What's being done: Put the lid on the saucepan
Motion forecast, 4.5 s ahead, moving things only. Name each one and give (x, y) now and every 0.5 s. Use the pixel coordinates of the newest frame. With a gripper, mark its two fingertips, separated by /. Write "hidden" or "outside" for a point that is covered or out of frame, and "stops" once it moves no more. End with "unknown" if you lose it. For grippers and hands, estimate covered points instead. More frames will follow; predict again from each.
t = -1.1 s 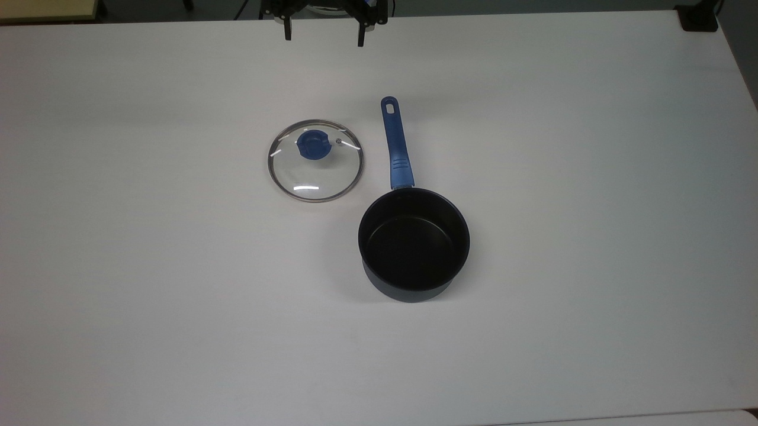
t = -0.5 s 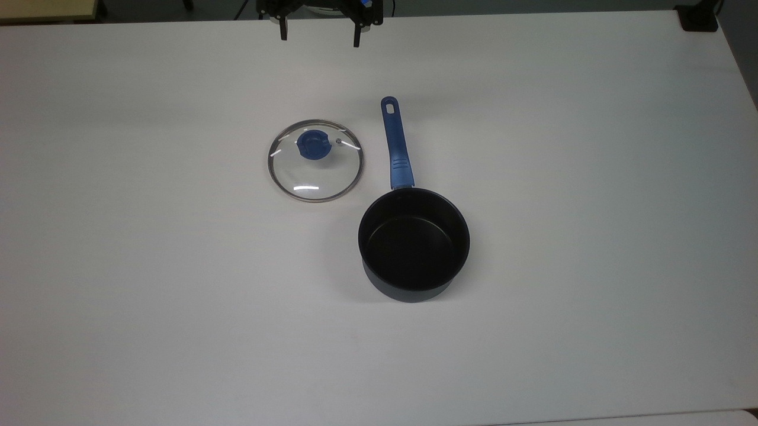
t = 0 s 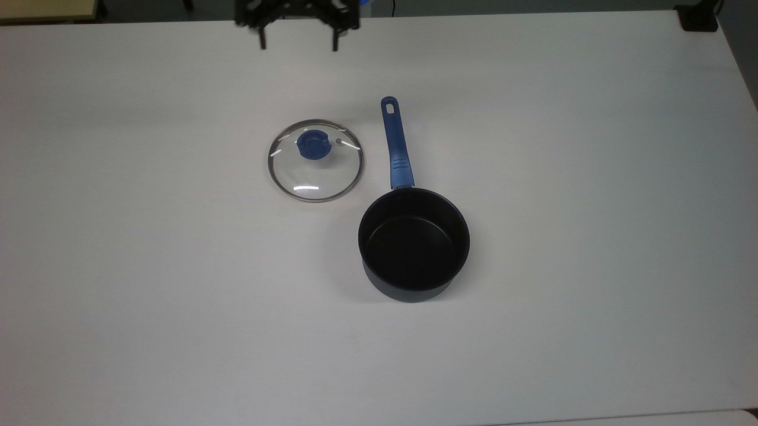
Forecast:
glass lid with blue knob: (315, 160) (315, 160) (315, 160) (314, 161) (300, 166) (324, 180) (380, 207) (417, 229) stops
gripper: (268, 45)/(332, 48) (260, 104)/(314, 92) (282, 149)/(328, 134) (293, 157)/(327, 146) (290, 160)/(320, 151) (281, 162)/(320, 154) (377, 198)/(415, 190) (400, 219)/(437, 210) (396, 221)/(442, 211) (386, 215)/(445, 203)

